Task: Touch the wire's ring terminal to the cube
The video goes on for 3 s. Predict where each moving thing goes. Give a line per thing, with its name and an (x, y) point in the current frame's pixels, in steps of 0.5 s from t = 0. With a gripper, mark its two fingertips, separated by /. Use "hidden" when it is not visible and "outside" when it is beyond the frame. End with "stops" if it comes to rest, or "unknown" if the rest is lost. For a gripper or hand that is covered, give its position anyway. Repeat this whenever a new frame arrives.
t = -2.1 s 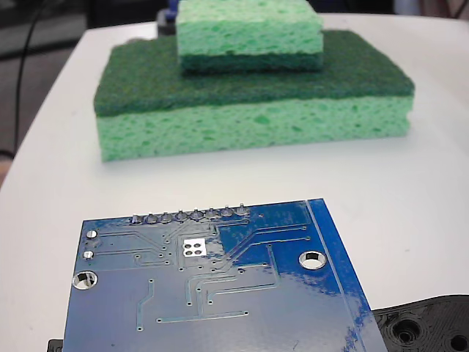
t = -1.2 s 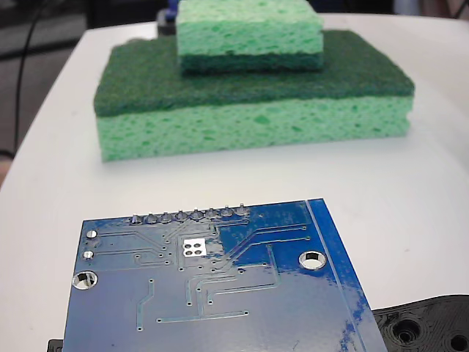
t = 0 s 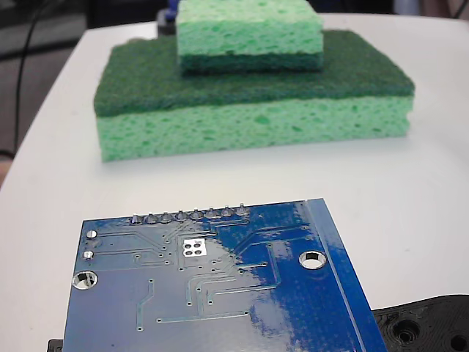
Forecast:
red wire with ring terminal: hidden hidden hidden (318, 30) (340, 29) stops
black robot gripper: outside outside outside (174, 24)/(297, 33) (191, 23)/(314, 32) stops

